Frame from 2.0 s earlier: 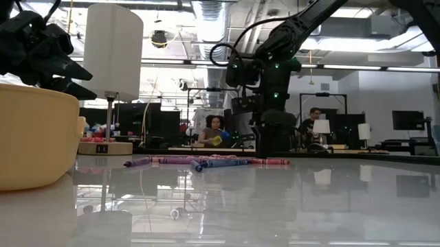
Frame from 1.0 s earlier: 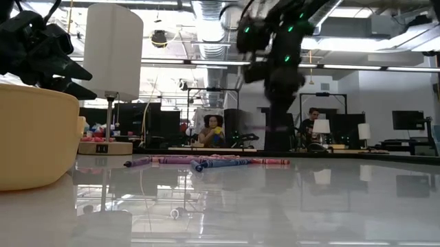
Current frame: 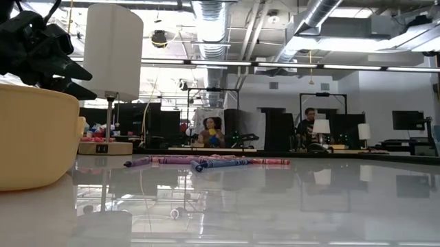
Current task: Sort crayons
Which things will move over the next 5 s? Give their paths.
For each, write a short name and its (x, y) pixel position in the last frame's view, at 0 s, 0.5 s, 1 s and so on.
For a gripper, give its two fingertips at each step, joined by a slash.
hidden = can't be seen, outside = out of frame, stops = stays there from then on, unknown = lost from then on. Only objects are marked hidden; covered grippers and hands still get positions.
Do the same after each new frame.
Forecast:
robot's right gripper: outside outside outside outside outside outside outside (308, 53)/(309, 56) (293, 120)/(292, 119) (287, 161)/(284, 158) (280, 166)/(278, 163)

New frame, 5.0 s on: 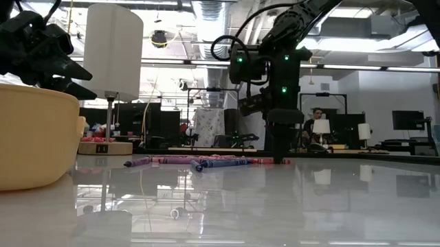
salmon pink crayon: (263, 161) (263, 161) (253, 148) (196, 88) (126, 47) (19, 29) hidden hidden hidden hidden hidden
robot's right gripper: (280, 166)/(278, 163) (284, 171)/(284, 171) (281, 155)/(281, 155) (200, 89)/(200, 89) (133, 58)/(134, 58) (24, 41)/(24, 41) outside outside outside outside outside

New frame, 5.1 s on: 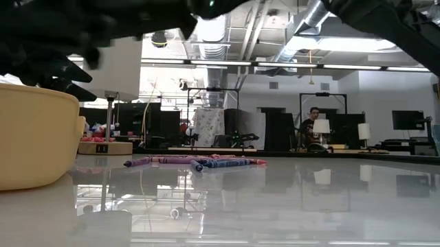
pink crayon: (220, 156) (220, 156) (220, 156) (220, 156) (220, 156) (220, 156) (220, 156) (223, 156) (227, 156) (210, 137) (132, 84)
pink crayon: (196, 156) (196, 156) (196, 156) (196, 156) (196, 156) (196, 156) (196, 156) (182, 156) (164, 156) (157, 155) (156, 155)
robot's right gripper: outside (182, 92)/(183, 92) (221, 120)/(222, 120) (229, 147)/(228, 146) (224, 147)/(222, 146) (222, 147)/(220, 146) (224, 155)/(222, 154) (226, 161)/(224, 160) (226, 159)/(226, 159) (199, 134)/(199, 134) (120, 73)/(120, 73)

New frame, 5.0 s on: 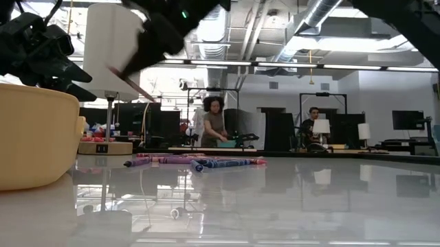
pink crayon: (132, 84) (54, 18) (1, 43) hidden hidden hidden hidden hidden hidden hidden hidden
robot's right gripper: (120, 73)/(120, 73) outside outside outside outside (57, 27)/(57, 33) (173, 87)/(172, 86) (197, 114)/(196, 111) (194, 132)/(191, 126) (188, 123)/(189, 121) (185, 124)/(185, 124)

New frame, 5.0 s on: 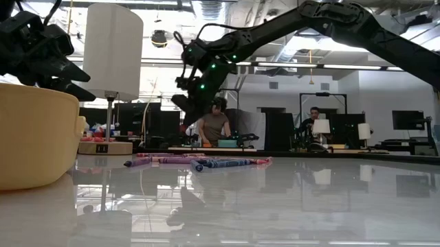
robot's left gripper: (96, 101)/(92, 85) (96, 101)/(92, 85) (96, 101)/(92, 85) (96, 101)/(92, 85) (96, 101)/(92, 85) (96, 101)/(92, 85) (96, 101)/(92, 85) (96, 101)/(92, 85) (101, 97)/(106, 83) stops
robot's right gripper: (185, 124)/(185, 124) (187, 133)/(187, 133) (190, 136)/(190, 136) (186, 144)/(186, 144) (189, 144)/(189, 144) (207, 124)/(207, 124) (190, 117)/(190, 117) (192, 93)/(192, 93) (216, 21)/(216, 21) outside outside

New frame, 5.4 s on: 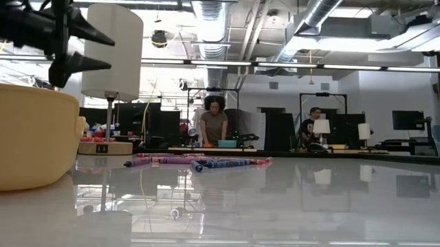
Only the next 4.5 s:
pink crayon: (156, 155) (156, 155) (156, 155) (156, 155) (159, 155) (167, 155) (174, 155) stops
robot's left gripper: (112, 68)/(116, 49) (124, 87)/(132, 81) (138, 118)/(146, 119) (146, 139)/(146, 139) (145, 152)/(145, 152) (144, 156)/(144, 156) (165, 160)/(165, 160) (183, 126)/(183, 126) (185, 144)/(185, 144) (182, 155)/(182, 155)

